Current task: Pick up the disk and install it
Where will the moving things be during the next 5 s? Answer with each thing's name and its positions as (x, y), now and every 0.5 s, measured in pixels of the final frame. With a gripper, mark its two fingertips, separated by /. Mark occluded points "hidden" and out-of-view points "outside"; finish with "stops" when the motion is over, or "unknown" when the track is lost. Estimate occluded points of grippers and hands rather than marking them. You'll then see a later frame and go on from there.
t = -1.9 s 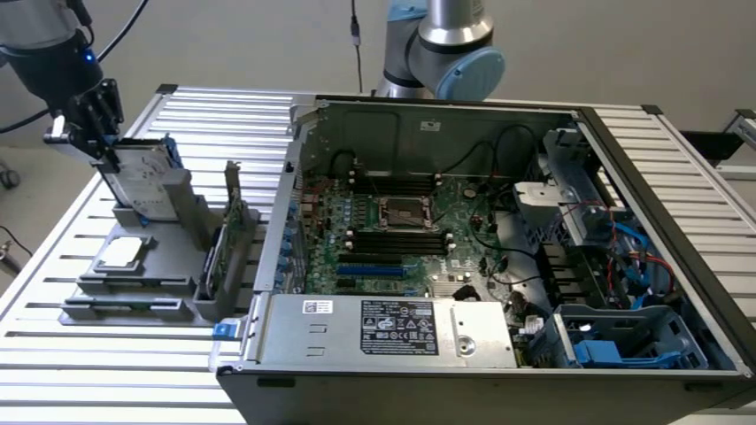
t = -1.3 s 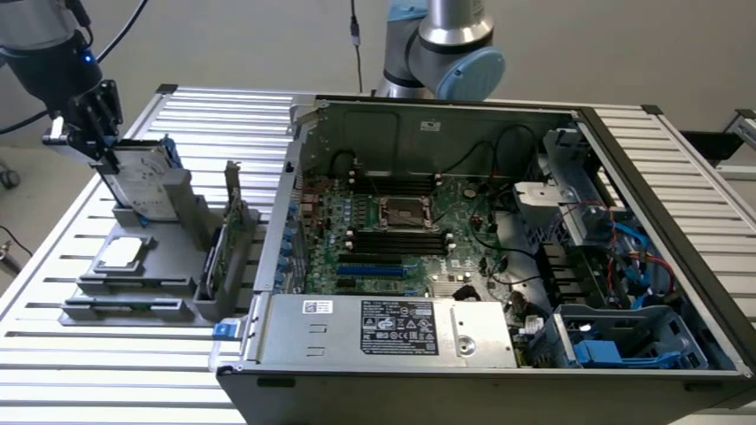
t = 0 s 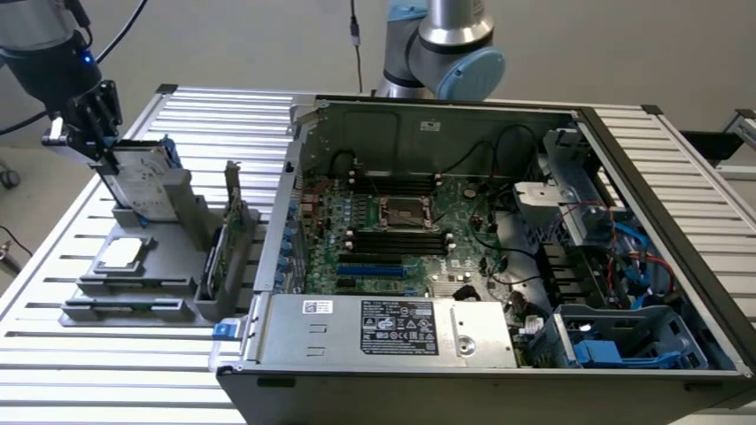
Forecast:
hard drive in blue caddy: (149, 182) (149, 182) (149, 182) (149, 182) (148, 180) (145, 176) (141, 171) (136, 162) (130, 152) (126, 141) (122, 130)
gripper: (121, 164)/(115, 176) (121, 165)/(115, 176) (121, 165)/(115, 176) (121, 165)/(115, 176) (120, 163)/(114, 175) (118, 159)/(112, 171) (115, 154)/(109, 166) (110, 144)/(103, 156) (104, 132)/(97, 144) (98, 120)/(91, 132) (93, 108)/(85, 120)

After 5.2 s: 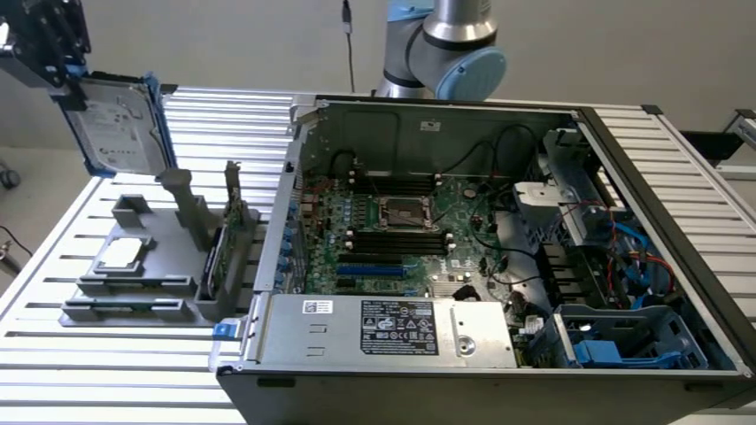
hard drive in blue caddy: (121, 125) (123, 114) (133, 103) (146, 91) (160, 78) (177, 68) (194, 59) (212, 56) (226, 55) (237, 55) (248, 55)
gripper: (91, 103)/(83, 115) (93, 92)/(85, 103) (103, 79)/(95, 90) (116, 66)/(109, 77) (131, 53)/(124, 64) (146, 41)/(139, 51) (164, 33)/(157, 43) (182, 27)/(176, 37) (201, 22)/(196, 33) (214, 23)/(210, 33) (220, 26)/(216, 37)

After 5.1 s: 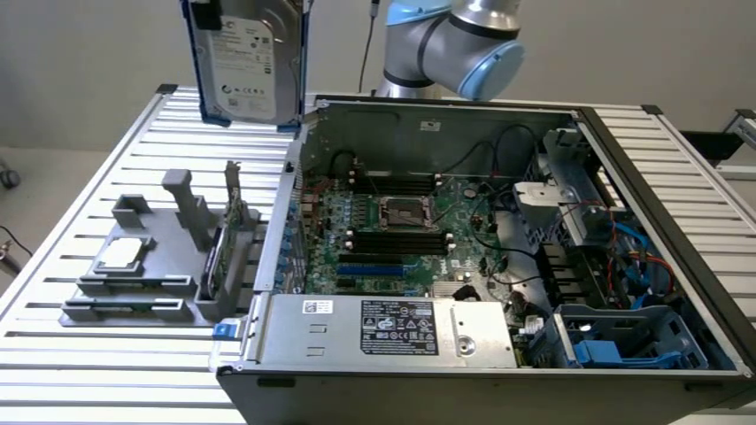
hard drive in blue caddy: (250, 56) (257, 59) (269, 62) (281, 64) (294, 67) (307, 72) (320, 76) (335, 81) (354, 86) (377, 92) (404, 98)
gripper: (221, 26)/(217, 38) (228, 31)/(224, 43) (238, 35)/(234, 47) (250, 37)/(246, 49) (262, 41)/(259, 53) (276, 46)/(273, 59) (287, 52)/(285, 65) (299, 58)/(298, 72) (318, 65)/(317, 79) (342, 71)/(343, 86) (369, 77)/(371, 92)

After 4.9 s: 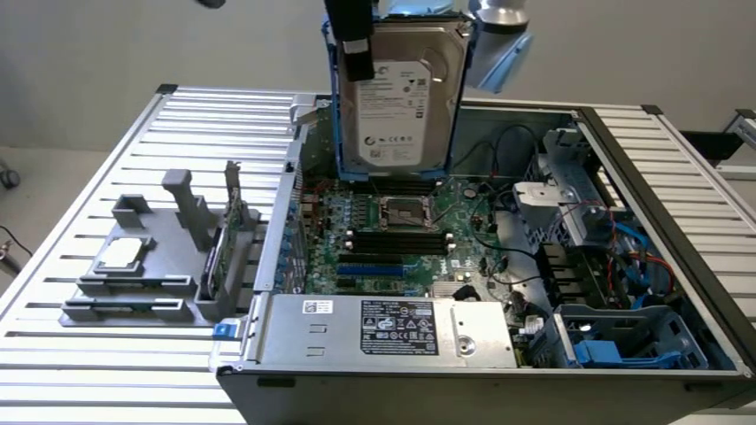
hard drive in blue caddy: (397, 97) (430, 102) (459, 107) (482, 112) (501, 118) (517, 127) (532, 135) (546, 142) (561, 150) (575, 157) (589, 166)
gripper: (363, 76)/(365, 91) (390, 81)/(393, 96) (418, 86)/(423, 102) (445, 92)/(451, 108) (463, 99)/(470, 116) (476, 107)/(484, 125) (490, 115)/(499, 133) (505, 122)/(515, 142) (519, 129)/(530, 150) (533, 137)/(544, 159) (545, 145)/(558, 168)

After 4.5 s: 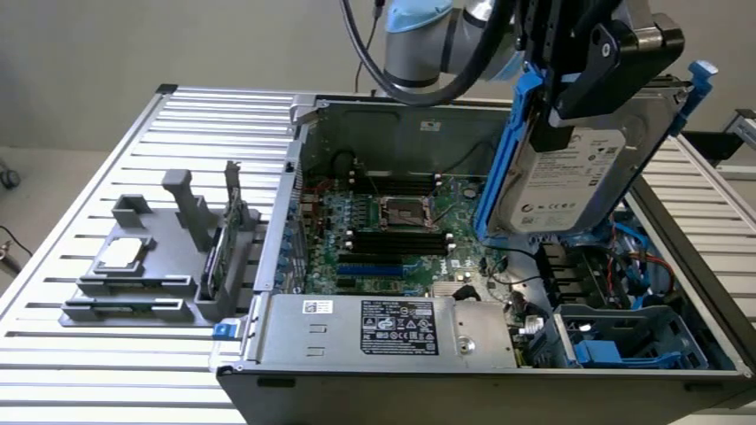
hard drive in blue caddy: (575, 157) (589, 166) (602, 175) (616, 184) (630, 192) (640, 202) (650, 211) (660, 220) (667, 230) (668, 242) (669, 251)
gripper: (533, 137)/(544, 159) (545, 145)/(558, 168) (556, 154)/(570, 177) (568, 162)/(582, 187) (581, 171)/(596, 198) (597, 180)/(613, 207) (614, 187)/(632, 215) (627, 195)/(645, 224) (636, 207)/(654, 237) (642, 217)/(660, 247) (642, 227)/(660, 256)

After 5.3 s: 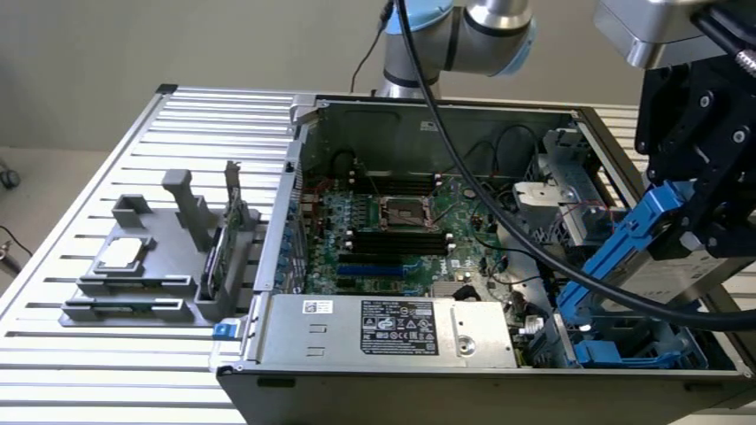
hard drive in blue caddy: (669, 256) (669, 259) (670, 262) (671, 264) (672, 267) (673, 270) (673, 272) (673, 274) stops
gripper: (643, 232)/(661, 261) (647, 238)/(664, 267) (649, 239)/(666, 268) (648, 244)/(665, 273) (650, 247)/(667, 276) (654, 248)/(672, 277) (655, 249)/(673, 278) (656, 251)/(674, 279) (656, 253)/(674, 282) stops

